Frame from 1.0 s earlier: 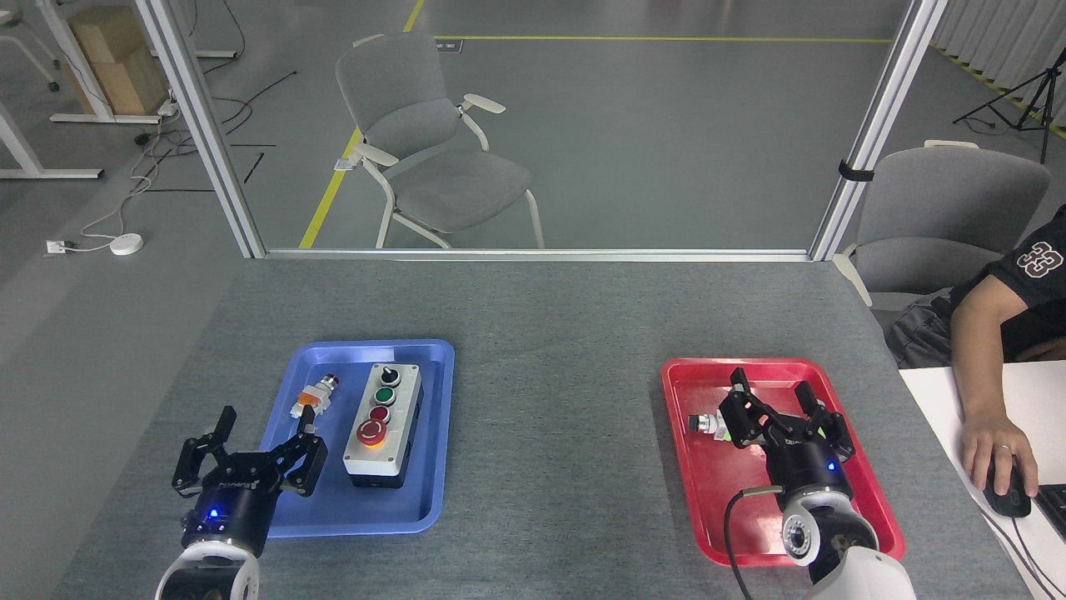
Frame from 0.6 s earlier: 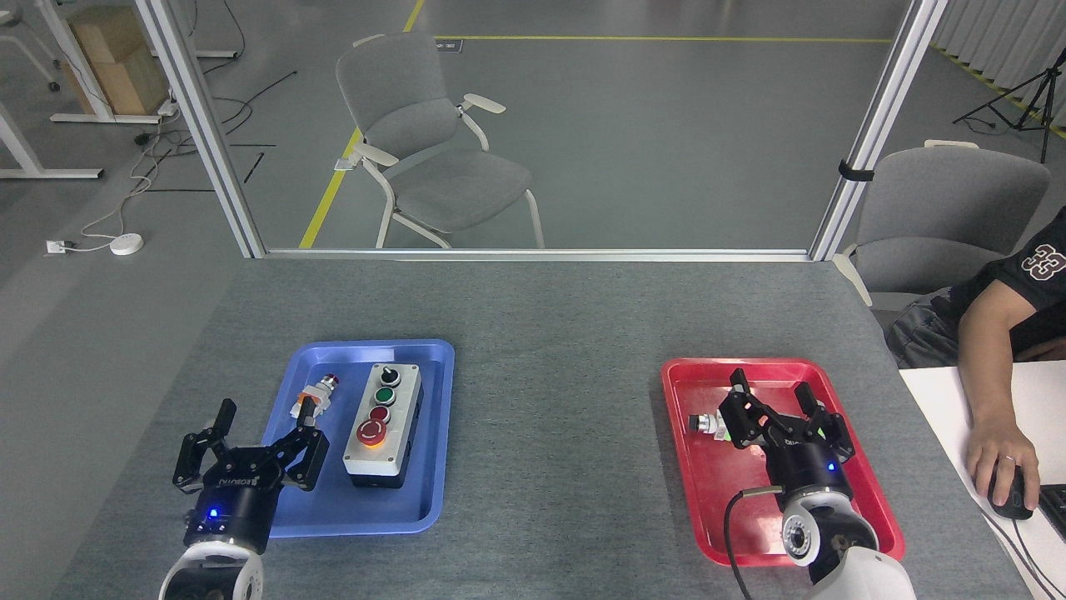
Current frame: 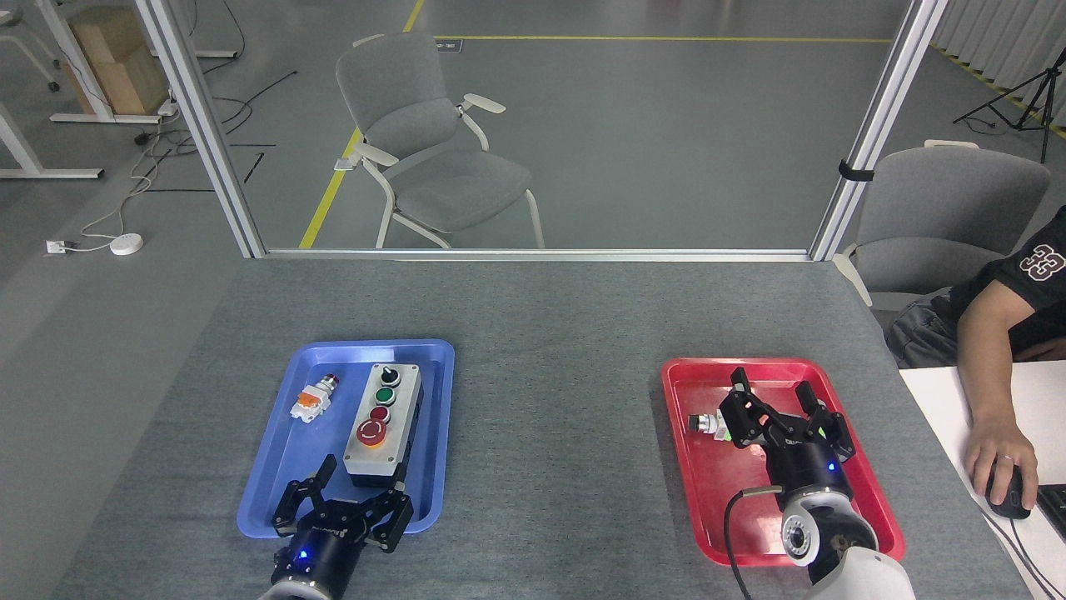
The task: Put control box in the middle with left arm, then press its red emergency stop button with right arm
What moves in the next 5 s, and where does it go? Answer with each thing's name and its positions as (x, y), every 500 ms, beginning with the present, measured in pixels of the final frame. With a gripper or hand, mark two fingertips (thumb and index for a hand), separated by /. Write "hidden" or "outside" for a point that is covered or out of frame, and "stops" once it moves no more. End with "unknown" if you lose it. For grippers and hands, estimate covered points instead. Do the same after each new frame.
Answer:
grey control box with buttons: (383, 423) (383, 423) (383, 423) (389, 421) (393, 419) (390, 412) (412, 392) (505, 420) (586, 438) (581, 450) (575, 455)
human hand on the left: (1033, 500)/(1001, 503) (1034, 498)/(1001, 503) (1029, 497)/(996, 502) (1028, 495)/(996, 500) (1027, 493)/(996, 499) (1026, 493)/(996, 499) (1028, 496)/(996, 501) (1029, 495)/(994, 500) (1026, 497)/(991, 498) (1027, 498)/(991, 498) (1042, 478)/(1012, 485)
robot's left gripper: (331, 456)/(394, 462) (322, 463)/(384, 464) (336, 455)/(397, 457) (355, 451)/(414, 454) (365, 444)/(423, 445) (379, 426)/(392, 426) (393, 394)/(393, 394) (508, 441)/(508, 441) (580, 451)/(580, 451) (540, 446)/(597, 470) (442, 495)/(502, 521)
robot's right gripper: (797, 384)/(737, 373) (797, 384)/(737, 373) (796, 384)/(737, 373) (796, 384)/(737, 373) (798, 382)/(738, 372) (797, 381)/(738, 370) (796, 379)/(737, 368) (797, 379)/(738, 368) (798, 379)/(739, 368) (800, 378)/(743, 367) (752, 340)/(752, 340)

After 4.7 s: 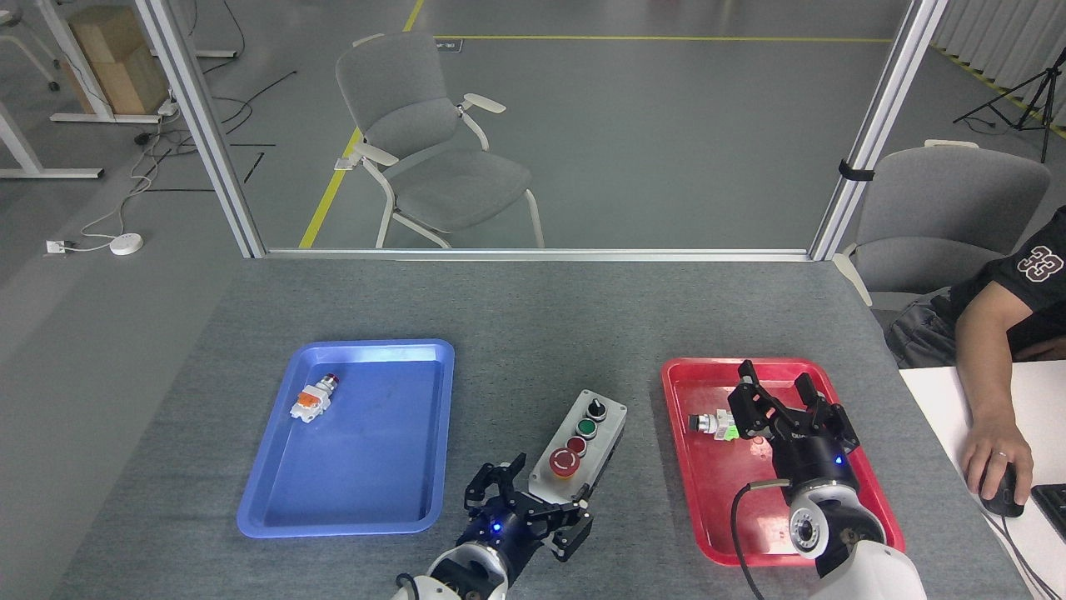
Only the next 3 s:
human hand on the left: (1026, 498)/(989, 498) (1054, 464)/(1029, 476) (1064, 438)/(1055, 458) (1064, 432)/(1063, 455) (1064, 436)/(1064, 460) outside outside
human hand on the right: outside (1036, 345)/(1018, 358) (1006, 327)/(998, 347) (988, 300)/(976, 322) (988, 297)/(975, 318) (996, 315)/(992, 337) (1006, 333)/(1011, 355)
robot's left gripper: (522, 458)/(580, 482) (372, 473)/(434, 490) (203, 377)/(273, 369) (193, 356)/(260, 344) (224, 356)/(287, 341) (219, 371)/(283, 355) (270, 428)/(330, 410)
robot's right gripper: (786, 369)/(754, 362) (676, 336)/(676, 336) (548, 403)/(548, 403) (551, 433)/(551, 433) (553, 449)/(553, 449) (641, 338)/(592, 337) (746, 325)/(694, 309)

